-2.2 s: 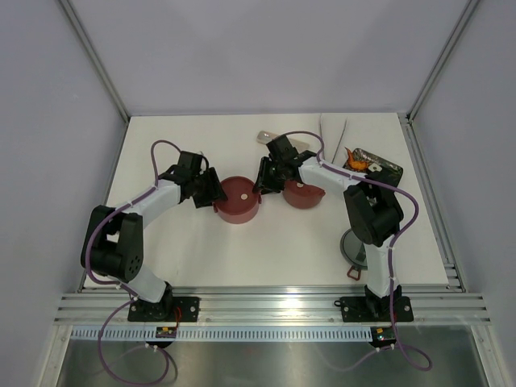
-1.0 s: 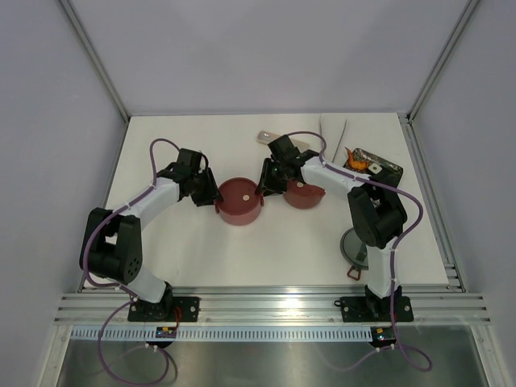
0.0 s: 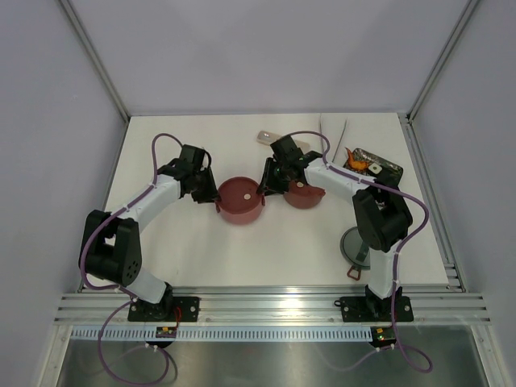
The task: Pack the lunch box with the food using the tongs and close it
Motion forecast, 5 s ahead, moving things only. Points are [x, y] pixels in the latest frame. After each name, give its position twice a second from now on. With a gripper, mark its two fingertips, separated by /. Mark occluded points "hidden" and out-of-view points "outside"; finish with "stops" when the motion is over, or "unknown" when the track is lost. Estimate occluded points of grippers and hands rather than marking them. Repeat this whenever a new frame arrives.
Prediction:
red round lunch box tier: [240, 201] [235, 203] [229, 205] [225, 207] [227, 207] [229, 206] [230, 206] [232, 206] stops
robot's left gripper: [216, 199]/[220, 198] [208, 204]/[211, 203] [201, 209]/[218, 204] [202, 211]/[217, 205] [202, 211]/[216, 204] [200, 212]/[215, 205] [206, 209]/[215, 205] [209, 208]/[216, 204] stops
robot's right gripper: [259, 192]/[264, 194] [251, 199]/[256, 201] [244, 200]/[250, 202] [243, 200]/[248, 202] [243, 200]/[248, 202] [247, 197]/[252, 198] [248, 198]/[253, 199] stops

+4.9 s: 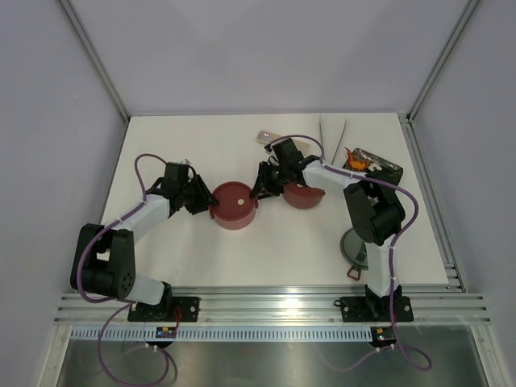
red round lunch box tier: [234, 206] [237, 197] [244, 184] [274, 173] [295, 167] [303, 170] [303, 172] [297, 173] [290, 173] [274, 176] [260, 179]
red round lunch box tier: [304, 185] [304, 185] [304, 185] [304, 185] [304, 185] [304, 185] [301, 185] [295, 186] [289, 187] [274, 190] [261, 192]
robot's left gripper: [211, 206]/[218, 202] [214, 197]/[220, 193] [221, 181]/[227, 178] [248, 162]/[254, 160] [276, 161]/[282, 160] [282, 164]/[287, 163] [283, 163]/[288, 162] [282, 164]/[287, 162] [270, 169]/[275, 168] [248, 177]/[254, 176] [226, 183]/[245, 179]
robot's right gripper: [251, 197]/[256, 198] [256, 189]/[261, 189] [265, 177]/[270, 178] [294, 164]/[299, 165] [322, 166]/[326, 168] [328, 170]/[332, 172] [329, 168]/[333, 170] [327, 167]/[331, 168] [315, 163]/[318, 165] [293, 167]/[296, 168] [275, 171]/[293, 175]

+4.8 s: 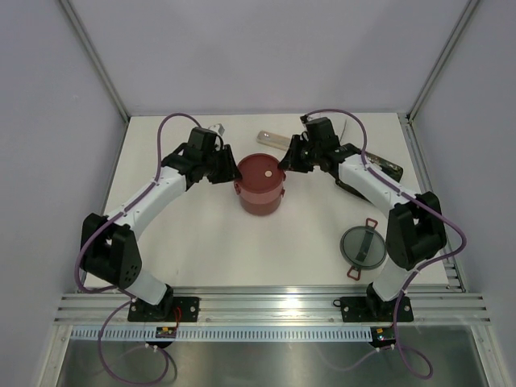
grey transparent lid with red clasps: [363, 248] [363, 248] [363, 248] [360, 244] [358, 228] [333, 180] [283, 149] [264, 162] [262, 169] [261, 171] [261, 173]
robot's left gripper: [233, 179]/[242, 177] [221, 186]/[246, 181] [205, 173]/[231, 166] [202, 171]/[225, 161] [208, 174]/[230, 162] [214, 170]/[234, 157] [212, 173]/[232, 160] [212, 179]/[232, 167] stops
robot's right gripper: [280, 168]/[285, 169] [294, 172]/[318, 177] [349, 228]/[373, 245] [356, 237]/[373, 251] [357, 232]/[362, 236] [340, 163]/[346, 165] [272, 142]/[279, 142] [264, 160]/[270, 159] [257, 166]/[264, 165] [257, 168]/[263, 167] [257, 171]/[263, 170]

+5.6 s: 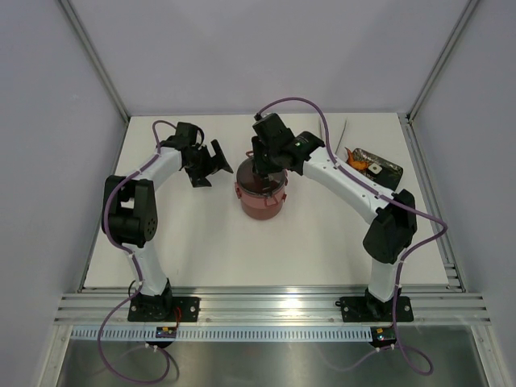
robot's left gripper: [211, 184]/[231, 171] [212, 185]/[232, 172] [213, 186]/[233, 173] [216, 186]/[236, 173] [217, 186]/[237, 173] [218, 185]/[238, 173] [218, 188]/[238, 175] [218, 188]/[238, 175] [205, 180]/[226, 169] [223, 165]/[246, 165] [220, 168]/[244, 168]
robot's right gripper: [256, 171]/[262, 170] [251, 173]/[267, 171] [257, 176]/[273, 174] [257, 184]/[275, 182] [253, 189]/[274, 186] [258, 204]/[282, 202] [228, 208]/[251, 203] [248, 201]/[274, 196] [268, 190]/[280, 189] [295, 178]/[308, 180] [290, 180]/[298, 181]

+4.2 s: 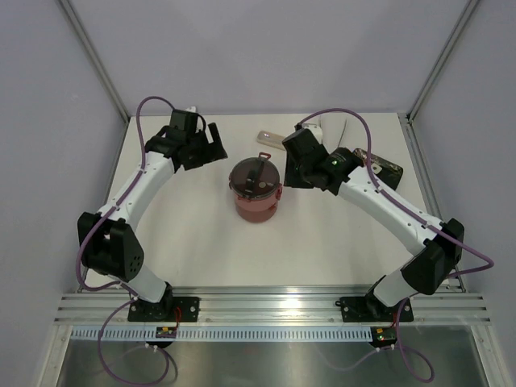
robot's left gripper: [204, 163]/[226, 156] [222, 167]/[243, 167] [224, 167]/[252, 168] [242, 168]/[267, 170] [248, 172]/[261, 173] [251, 174]/[259, 174] [251, 175]/[258, 173] [242, 179]/[266, 171] [195, 148]/[210, 139] [225, 167]/[234, 160] [233, 194]/[243, 188]
robot's right gripper: [286, 180]/[295, 181] [298, 175]/[308, 177] [287, 179]/[298, 181] [287, 182]/[297, 184] [287, 192]/[297, 194] [282, 190]/[291, 192] [288, 184]/[297, 187] [290, 182]/[301, 185] [294, 193]/[306, 196] [272, 219]/[284, 220] [288, 197]/[299, 200]

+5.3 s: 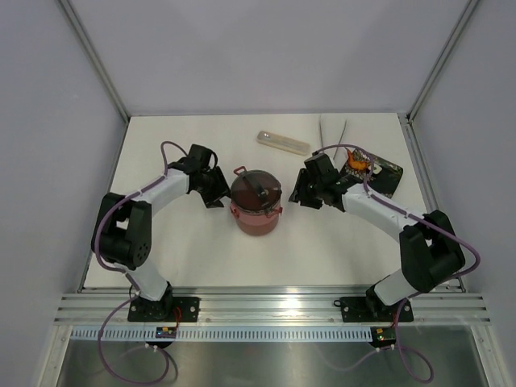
red round lunch box tier: [256, 199] [256, 199] [256, 197] [261, 197] [263, 198] [263, 198] [264, 198] [268, 199] [271, 200] stops
red round lunch box tier: [257, 212] [257, 212] [257, 210] [262, 210] [263, 210] [263, 210] [264, 211] [267, 212] [271, 213] stops
grey transparent lid with red clasps: [256, 191] [256, 191] [256, 189] [261, 190] [263, 190] [263, 190] [264, 191] [268, 192] [272, 193] stops
robot's left gripper: [224, 205]/[234, 198] [215, 192]/[226, 185] [230, 197]/[240, 191] [231, 226]/[242, 221] [224, 223]/[234, 217] [228, 202]/[236, 197] [238, 202]/[246, 197] [244, 213]/[251, 207] [244, 214]/[251, 208] [245, 211]/[251, 206] [244, 219]/[250, 214]
robot's right gripper: [291, 199]/[301, 202] [284, 217]/[294, 219] [277, 213]/[288, 216] [281, 183]/[291, 186] [306, 195]/[316, 199] [289, 218]/[299, 222] [280, 221]/[290, 225] [295, 215]/[304, 220] [292, 219]/[301, 223] [279, 230]/[288, 233] [287, 225]/[301, 227]

